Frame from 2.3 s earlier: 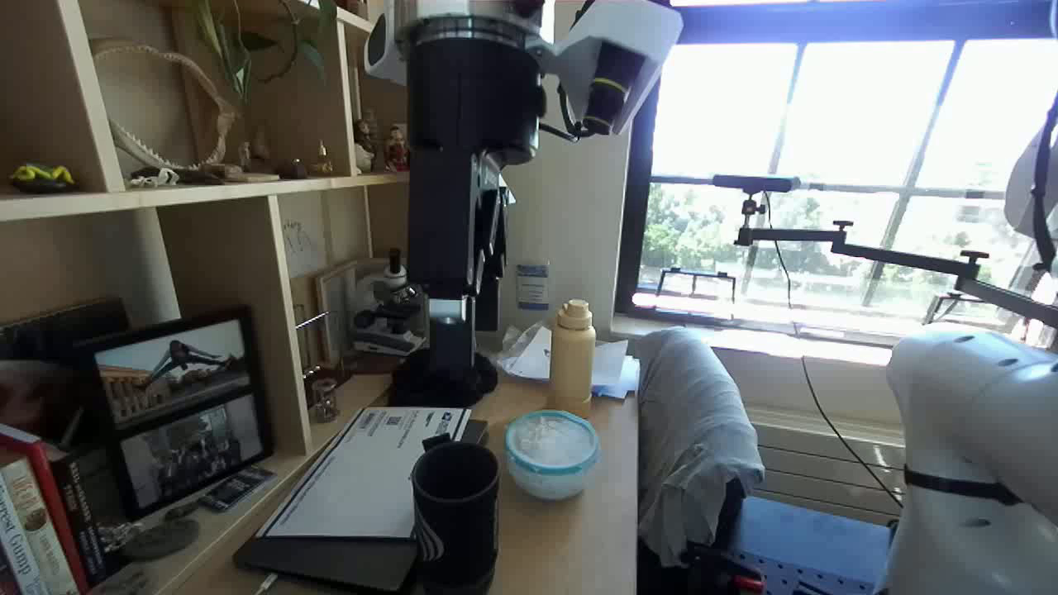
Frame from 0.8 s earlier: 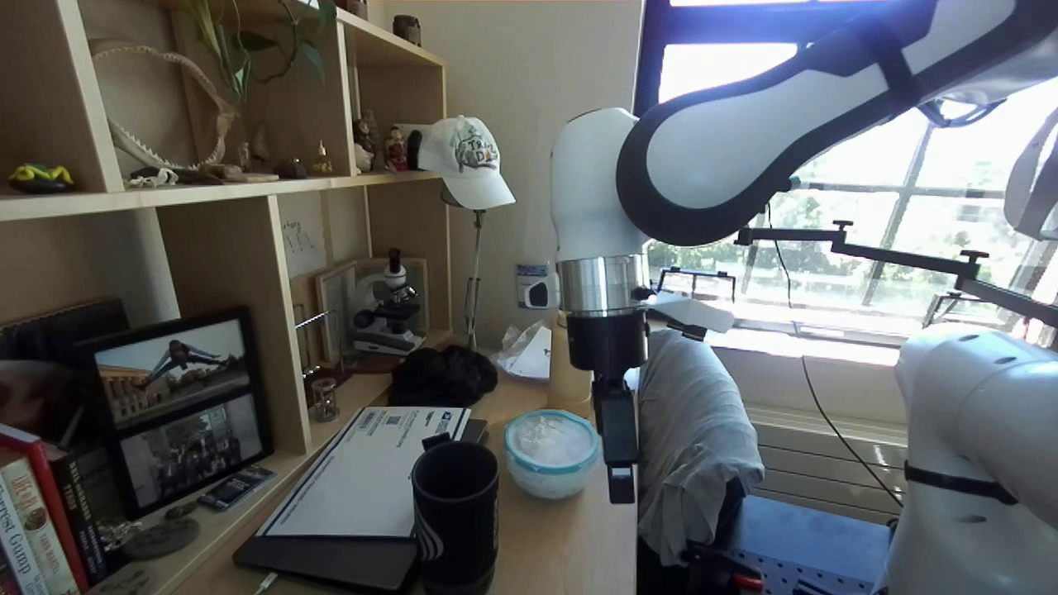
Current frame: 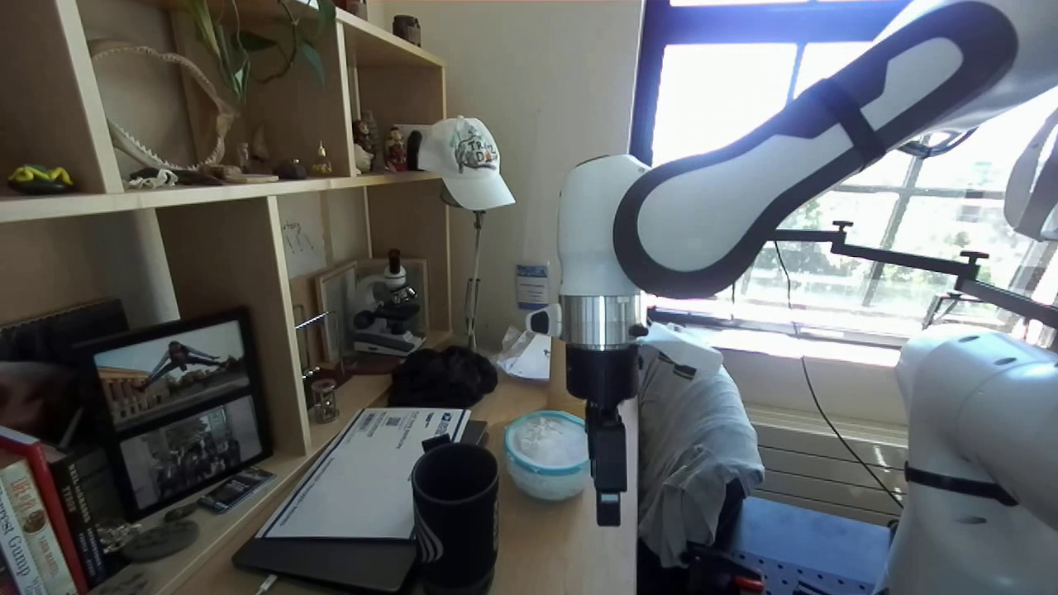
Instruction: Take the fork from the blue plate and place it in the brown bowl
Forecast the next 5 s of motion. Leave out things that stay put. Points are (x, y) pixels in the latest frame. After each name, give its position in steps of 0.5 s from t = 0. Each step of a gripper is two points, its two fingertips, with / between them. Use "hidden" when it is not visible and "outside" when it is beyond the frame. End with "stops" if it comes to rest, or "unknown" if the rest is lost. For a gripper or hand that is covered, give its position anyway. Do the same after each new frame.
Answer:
gripper: (599, 475)/(608, 518) (549, 512)/(552, 566) (541, 567)/outside outside outside outside outside outside outside outside outside

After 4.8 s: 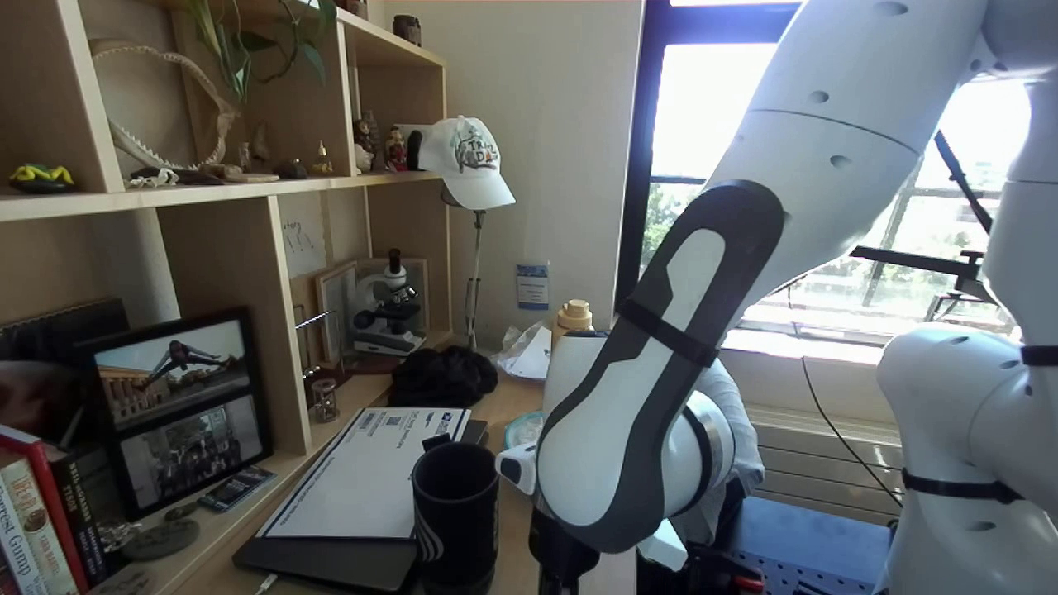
gripper: outside outside (508, 589)/(510, 593) outside outside outside outside outside outside outside (421, 587)/outside

